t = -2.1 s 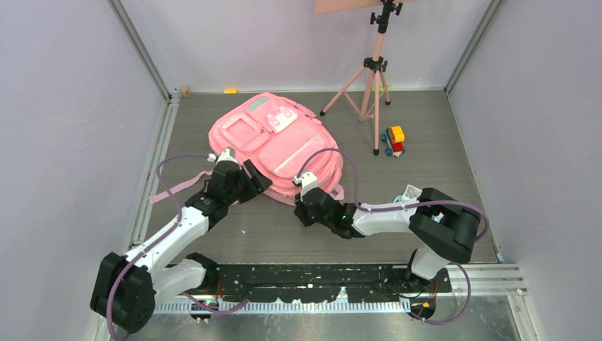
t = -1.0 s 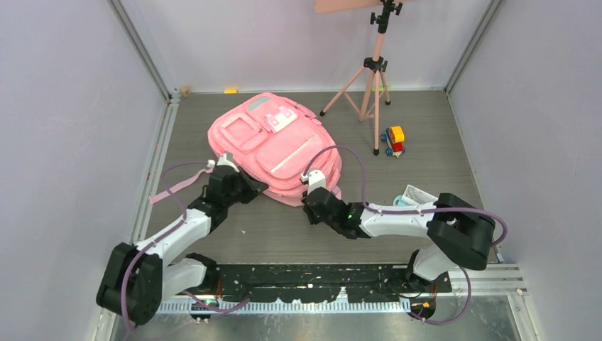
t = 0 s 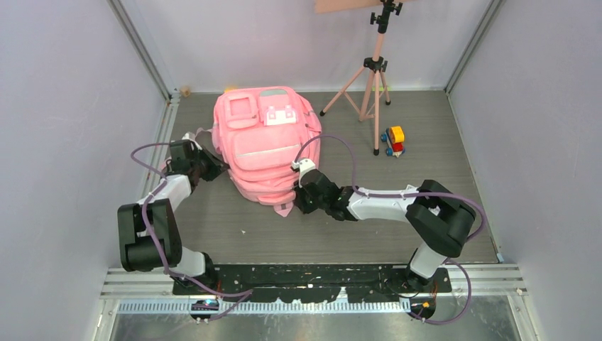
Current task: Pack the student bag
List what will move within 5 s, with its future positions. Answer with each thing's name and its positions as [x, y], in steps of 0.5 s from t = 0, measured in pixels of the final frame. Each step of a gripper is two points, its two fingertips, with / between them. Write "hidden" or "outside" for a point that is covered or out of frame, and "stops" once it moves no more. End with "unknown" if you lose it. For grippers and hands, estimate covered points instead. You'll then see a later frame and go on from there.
robot's left gripper: [227, 166]/[228, 166] [226, 172]/[239, 163] [242, 198]/[255, 187] [252, 191]/[253, 190] [232, 192]/[233, 191] [217, 182]/[218, 182] [206, 178]/[223, 164] [224, 196]/[240, 182] [233, 203]/[242, 193] [235, 197]/[236, 197] [230, 198]/[230, 198]
robot's right gripper: [297, 202]/[297, 202] [294, 206]/[295, 206] [293, 207]/[294, 207] [292, 207]/[293, 206] [295, 206]/[295, 206] [298, 200]/[299, 200] [294, 200]/[294, 199] [293, 201]/[294, 200] [293, 201]/[293, 200] [297, 198]/[297, 197] [314, 180]/[315, 180]

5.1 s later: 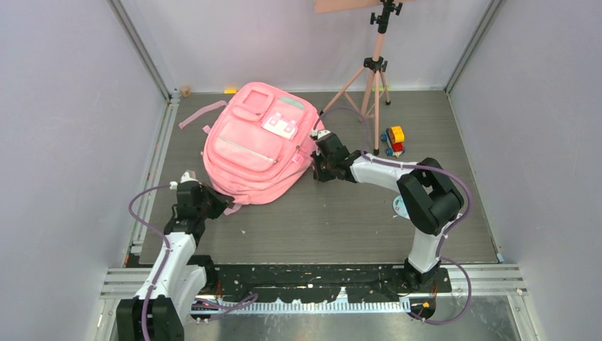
pink backpack: [261, 143] [261, 144] [262, 144] [262, 144] [262, 144] [262, 144] [262, 144] [263, 146] [267, 152] [271, 159] [272, 162]
robot's left gripper: [230, 199]/[230, 198] [229, 199]/[229, 198] [208, 188]/[229, 174] [212, 163]/[229, 150] [207, 154]/[222, 142] [213, 156]/[226, 145] [219, 152]/[223, 149] [223, 155]/[224, 154] [228, 164]/[228, 163] stops
robot's right gripper: [317, 176]/[318, 176] [318, 176]/[319, 176] [316, 169]/[334, 162] [289, 167]/[302, 155] [277, 170]/[287, 155] [274, 172]/[282, 156] [277, 169]/[279, 166] [282, 172]/[282, 172] [289, 181]/[289, 181] [287, 191]/[288, 191] [281, 204]/[281, 204]

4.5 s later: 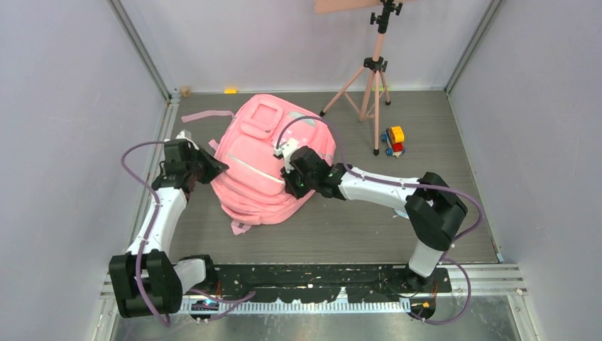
pink backpack: [271, 159] [272, 162] [273, 165] [272, 167] [276, 167] [287, 166] [294, 166] stops
robot's left gripper: [226, 167]/[227, 166] [224, 167]/[225, 166] [222, 169]/[223, 168] [221, 170]/[222, 170] [227, 175]/[228, 175] [250, 184]/[251, 183] [262, 186]/[267, 184] [236, 176]/[256, 168] [245, 171]/[256, 166] [255, 169]/[256, 169] [257, 175]/[258, 175]
robot's right gripper: [287, 191]/[287, 191] [281, 204]/[281, 204] [271, 213]/[272, 213] [258, 212]/[258, 212] [252, 203]/[253, 202] [265, 199]/[265, 199] [279, 198]/[279, 198] [282, 197]/[282, 197] [282, 197]/[283, 197] [286, 197]/[286, 197] [279, 204]/[279, 204]

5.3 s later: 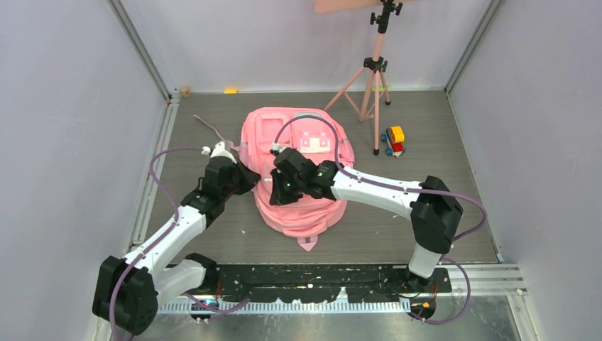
robot's left gripper: [258, 177]/[259, 176] [259, 180]/[260, 180] [259, 181]/[260, 181] [257, 183]/[258, 182] [245, 189]/[259, 185] [268, 176]/[285, 184] [299, 187]/[312, 205] [297, 183]/[308, 202] [295, 176]/[306, 194] [297, 181]/[306, 197] [301, 193]/[302, 194]
robot's right gripper: [272, 203]/[272, 203] [267, 202]/[267, 202] [265, 198]/[265, 198] [261, 195]/[264, 195] [282, 145]/[301, 148] [351, 144]/[378, 150] [368, 156]/[396, 164] [371, 157]/[399, 165] [372, 158]/[400, 166] [378, 161]/[406, 170] [409, 168]/[436, 184]

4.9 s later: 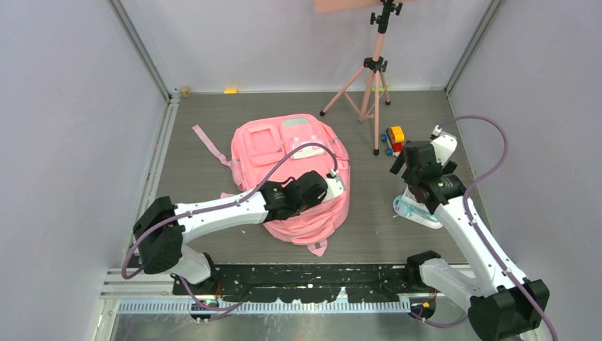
flat clear stationery packet: [430, 204] [430, 204] [430, 204] [428, 202] [423, 197] [422, 190] [421, 184] [407, 171] [362, 151] [338, 164] [323, 170]
robot's left gripper: [301, 193]/[302, 195] [298, 177]/[299, 178] [296, 173]/[297, 174] [296, 170]/[296, 171] [294, 169]/[295, 170] [293, 167]/[294, 168] [295, 169]/[303, 179] [306, 166]/[325, 187] [305, 166]/[321, 183] [309, 159]/[322, 179] [312, 158]/[322, 180]
robot's right gripper: [402, 166]/[430, 180] [451, 196]/[467, 222] [450, 212]/[457, 240] [452, 204]/[457, 225] [446, 197]/[448, 214] [446, 206]/[447, 210] [447, 199]/[447, 199] [415, 148]/[415, 148] [376, 133]/[376, 133] [344, 139]/[344, 139] [327, 147]/[327, 147]

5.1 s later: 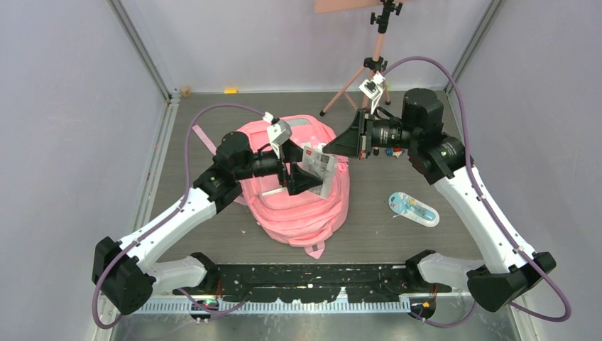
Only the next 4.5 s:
flat clear stationery packet: [320, 170] [326, 177] [319, 176] [320, 169] [324, 162] [370, 153] [374, 157] [373, 159] [372, 162] [360, 175]
robot's left gripper: [314, 158]/[323, 181] [321, 179]/[321, 179] [313, 176]/[313, 177] [312, 171]/[312, 171] [299, 164]/[311, 179] [299, 189]/[312, 212] [289, 181]/[301, 203] [289, 176]/[300, 199] [287, 171]/[299, 193] [291, 182]/[292, 184]
robot's right gripper: [324, 149]/[324, 149] [324, 147]/[324, 147] [319, 164]/[327, 156] [317, 175]/[320, 170] [324, 160]/[325, 160] [369, 151]/[370, 151] [375, 156]/[375, 156] [374, 158]/[374, 158] [372, 160]/[372, 160] [361, 174]/[362, 174]

